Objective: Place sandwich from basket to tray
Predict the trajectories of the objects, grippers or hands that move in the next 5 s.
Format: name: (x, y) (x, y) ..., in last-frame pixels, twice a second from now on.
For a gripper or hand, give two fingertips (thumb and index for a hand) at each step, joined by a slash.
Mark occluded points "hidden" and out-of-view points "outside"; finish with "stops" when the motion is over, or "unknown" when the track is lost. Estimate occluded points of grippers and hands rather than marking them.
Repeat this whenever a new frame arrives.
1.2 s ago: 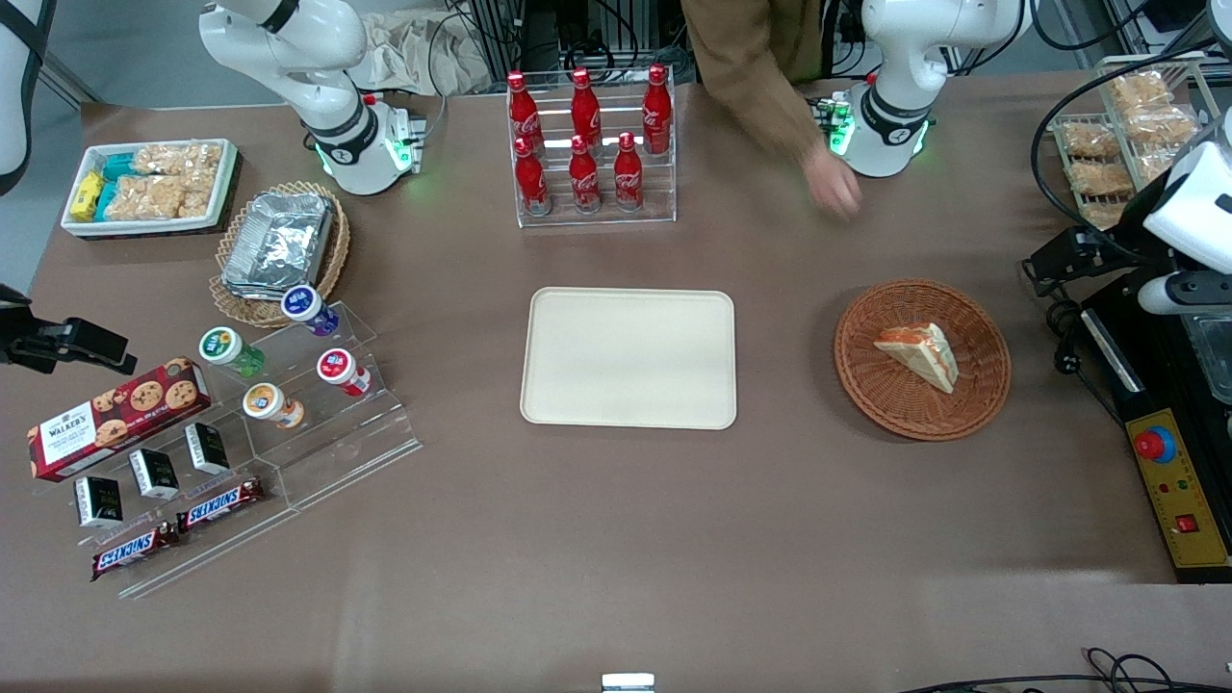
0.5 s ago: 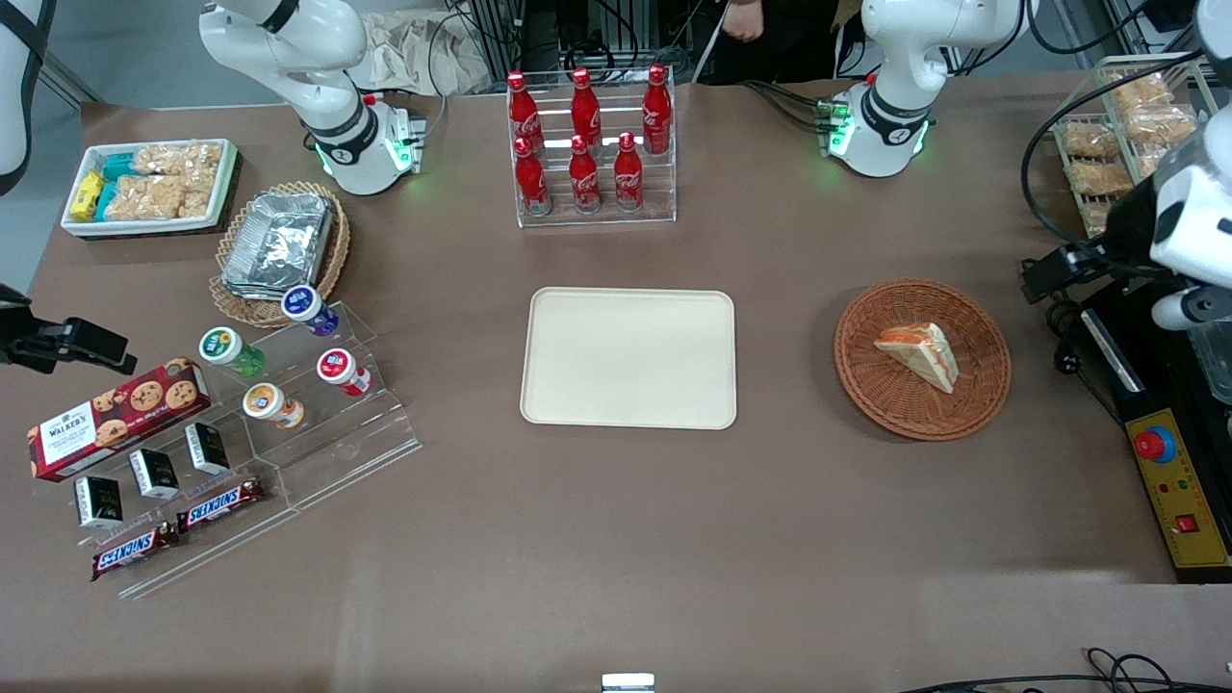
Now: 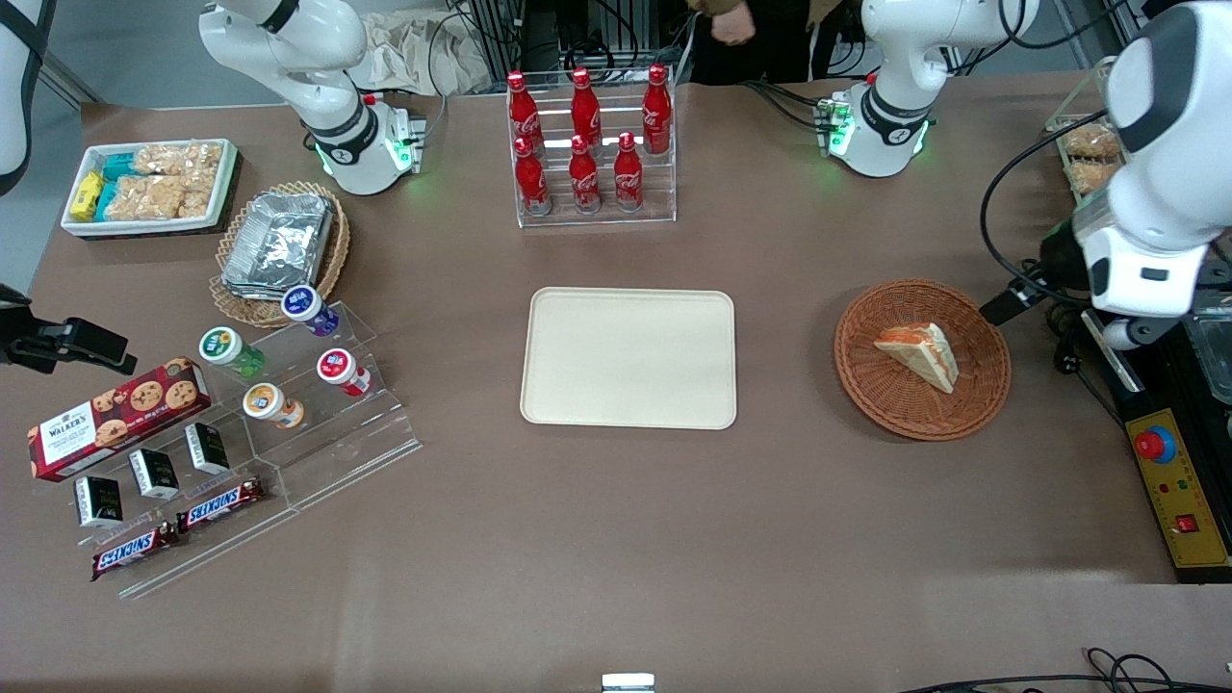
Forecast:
wrapped triangular sandwich: (922, 354) (922, 354) (922, 354) (922, 354) (919, 358) (920, 363) (931, 335) (899, 301) (808, 318) (744, 341) (705, 354)
human hand: (749, 33)/(735, 44) outside outside outside outside outside (587, 21)/(579, 35) (594, 21)/(594, 37) (650, 13)/(642, 24) (659, 11)/(647, 20) (639, 13)/(631, 23)
gripper: (987, 317)/(1038, 278) (949, 341)/(980, 296) (941, 356)/(961, 312) (925, 371)/(941, 330) (916, 377)/(931, 339) (918, 369)/(925, 354) (933, 341)/(940, 332) (911, 286)/(924, 278) (793, 280)/(807, 277) (711, 315)/(723, 315) (699, 334)/(709, 336)

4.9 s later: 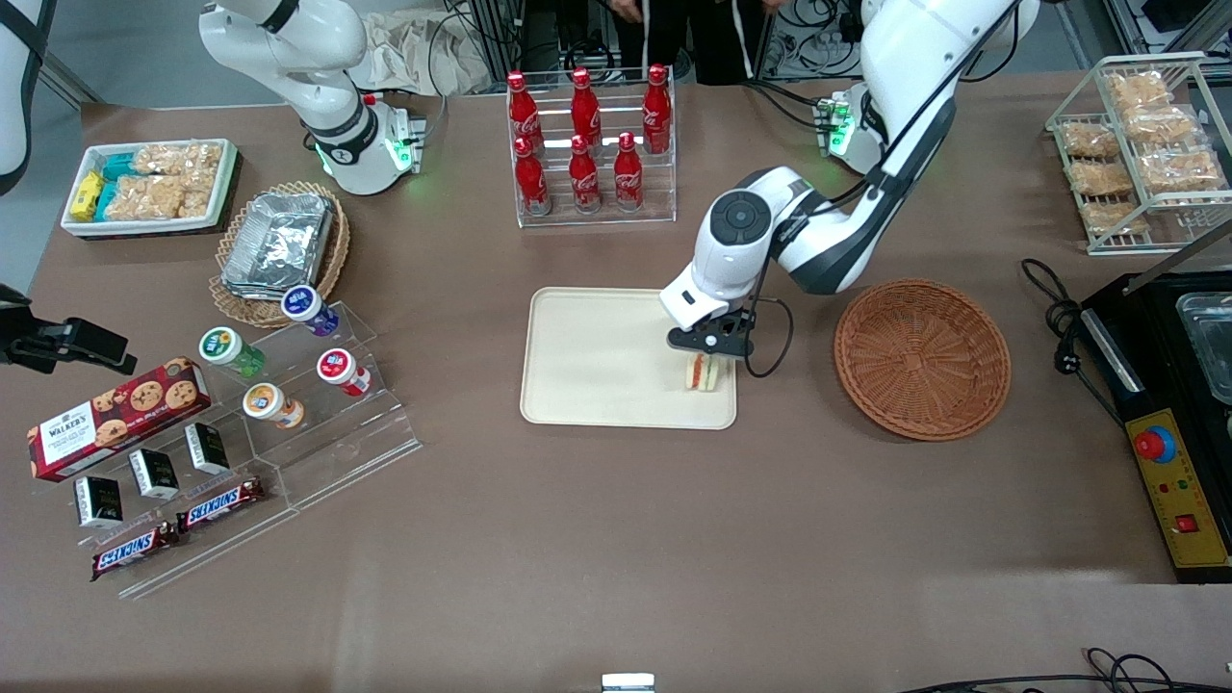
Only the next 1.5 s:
gripper: (700, 333)/(711, 335) (691, 338)/(716, 342) (680, 346)/(731, 352) (766, 323)/(832, 313)

